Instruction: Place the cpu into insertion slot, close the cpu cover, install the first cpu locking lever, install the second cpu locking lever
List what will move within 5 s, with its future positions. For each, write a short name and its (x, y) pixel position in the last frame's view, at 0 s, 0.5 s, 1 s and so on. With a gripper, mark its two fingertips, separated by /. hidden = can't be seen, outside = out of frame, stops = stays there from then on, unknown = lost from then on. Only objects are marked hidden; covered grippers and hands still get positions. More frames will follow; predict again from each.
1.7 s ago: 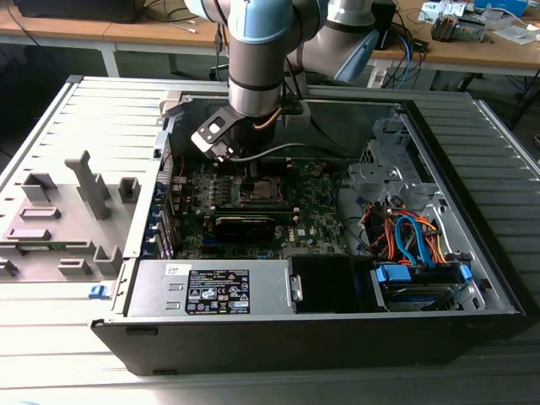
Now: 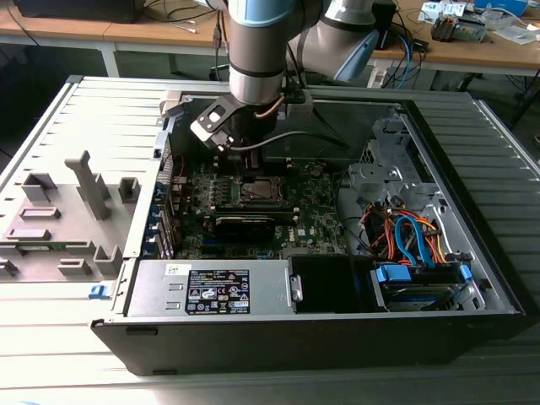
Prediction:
gripper: (249, 182)/(249, 182) (263, 182)/(263, 182) (264, 180)/(264, 180) (265, 173)/(265, 172) stops

